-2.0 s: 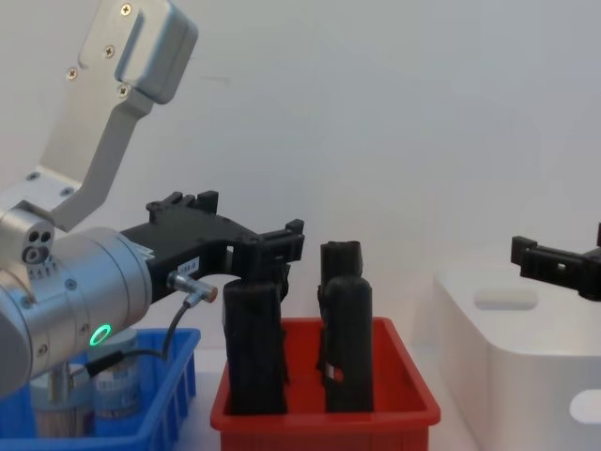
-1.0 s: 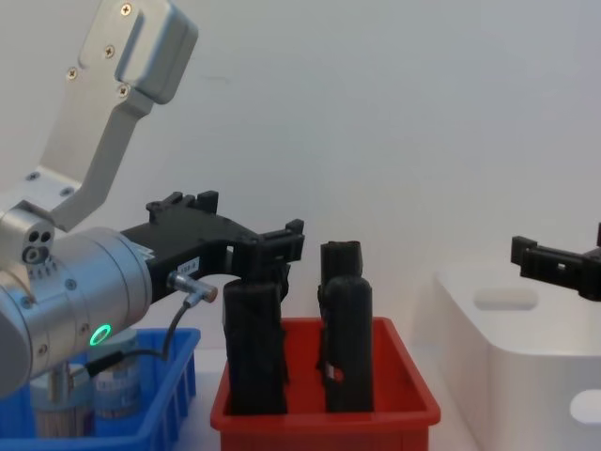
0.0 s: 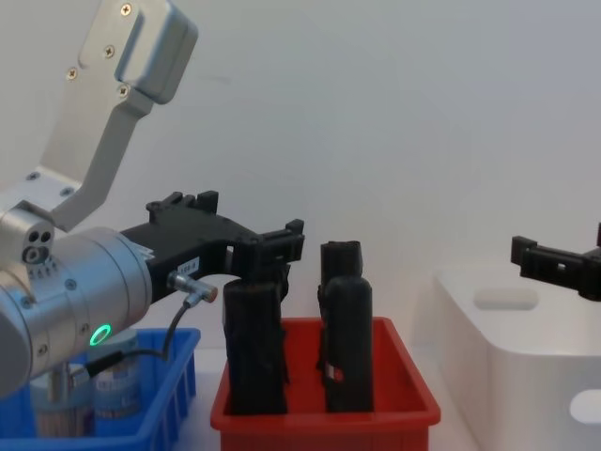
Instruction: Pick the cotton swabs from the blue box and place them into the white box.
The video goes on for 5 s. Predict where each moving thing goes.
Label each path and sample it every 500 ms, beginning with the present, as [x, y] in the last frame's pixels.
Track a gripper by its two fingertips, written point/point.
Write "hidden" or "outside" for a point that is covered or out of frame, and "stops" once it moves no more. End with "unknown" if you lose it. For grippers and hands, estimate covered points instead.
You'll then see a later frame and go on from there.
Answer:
black roll with red-and-white label: [348, 350] [348, 350] [348, 350] [348, 350] [348, 350] [348, 350] [348, 350] [348, 350] [348, 346] [348, 334] [367, 281]
right gripper: [519, 249]/[599, 234] [519, 249]/[599, 234] [511, 253]/[594, 237] [473, 278]/[548, 257] [422, 312]/[487, 287] [379, 330]/[438, 303] [356, 330]/[409, 305] [332, 330]/[379, 307] [319, 323]/[362, 303] [322, 307]/[363, 290] [346, 248]/[385, 235]

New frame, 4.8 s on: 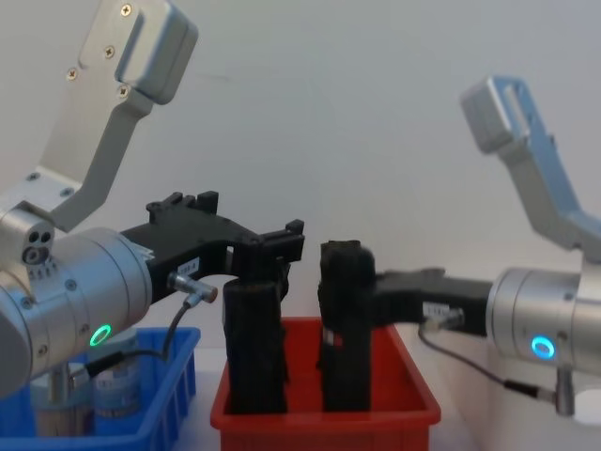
black roll with red-and-white label: [347, 327] [397, 213] [447, 99] [490, 191] [532, 283] [551, 322] [554, 327] [557, 332] stops
left gripper: [209, 199]/[296, 228] [209, 199]/[296, 228] [209, 199]/[296, 228] [209, 199]/[296, 228] [209, 199]/[296, 228] [175, 221]/[263, 246] [118, 256]/[208, 275] [61, 292]/[153, 305] [31, 322]/[121, 332] [19, 348]/[105, 358] [14, 367]/[97, 376]
right gripper: [324, 297]/[363, 282] [380, 176]/[418, 163] [436, 54]/[472, 45] [476, 82]/[519, 71] [516, 109]/[566, 96] [531, 124]/[588, 109] [530, 130]/[593, 114] [529, 136]/[598, 119] stops

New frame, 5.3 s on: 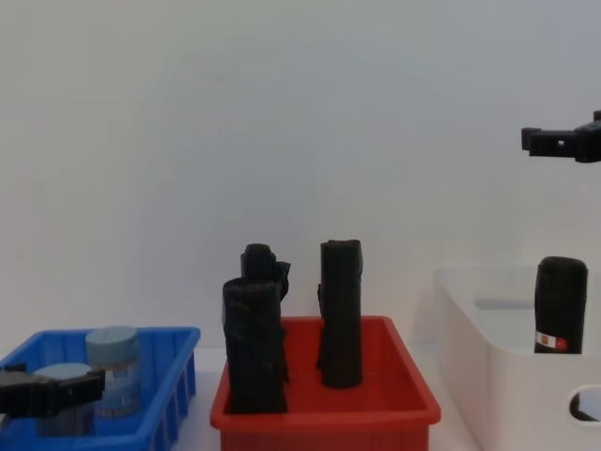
cotton swab jar with light blue lid: [64, 407] [60, 404] [89, 364] [118, 325] [151, 273] [202, 175] [242, 127] [283, 79] [319, 45] [335, 67] [349, 89]
left gripper: [17, 371]/[98, 380] [24, 376]/[93, 384] [56, 332]/[121, 341] [87, 287]/[149, 298] [123, 232]/[181, 244] [172, 131]/[233, 149] [210, 84]/[273, 98] [248, 37]/[314, 46] [281, 4]/[350, 9] [297, 24]/[365, 31] [310, 45]/[377, 53]
right gripper: [529, 138]/[599, 121] [529, 138]/[599, 121] [525, 136]/[596, 119] [521, 135]/[592, 117] [507, 129]/[576, 110] [451, 108]/[515, 86] [420, 126]/[478, 90] [389, 144]/[441, 94] [362, 159]/[409, 98] [352, 165]/[399, 102] [341, 169]/[389, 106]

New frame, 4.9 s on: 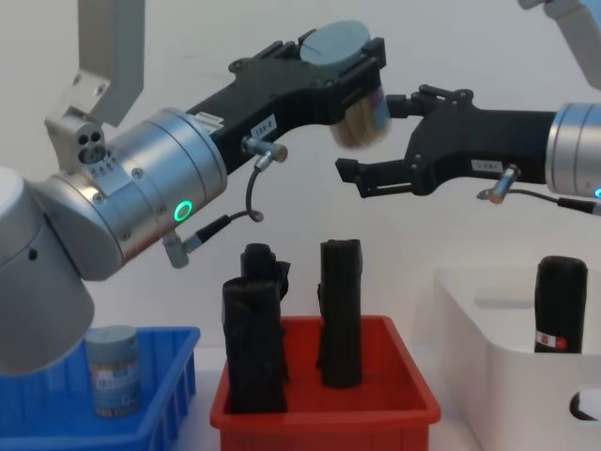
cotton swab jar with light blue lid: [348, 85] [349, 106] [348, 114] [347, 114] [347, 113] [353, 109] [390, 91] [454, 71] [512, 80] [503, 100] [504, 111]
left gripper: [310, 40]/[377, 49] [311, 63]/[377, 70] [310, 72]/[377, 80] [308, 76]/[378, 83] [305, 79]/[381, 86] [302, 77]/[386, 86] stops
right gripper: [345, 169]/[392, 106] [328, 170]/[380, 105] [324, 161]/[362, 111] [323, 161]/[358, 113] [323, 161]/[357, 112] [330, 157]/[364, 110] [368, 138]/[403, 95] [430, 115]/[470, 79] [486, 122]/[530, 92] [475, 141]/[523, 116] [477, 150]/[525, 126]

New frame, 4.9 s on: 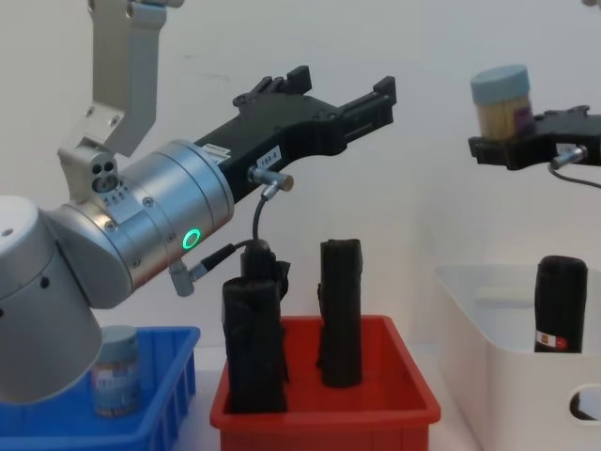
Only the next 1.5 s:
cotton swab jar with light blue lid: [503, 107] [507, 124] [508, 225] [506, 361]
right gripper: [476, 147]/[524, 123] [481, 162]/[527, 138] [481, 175]/[532, 147] [475, 180]/[538, 147]

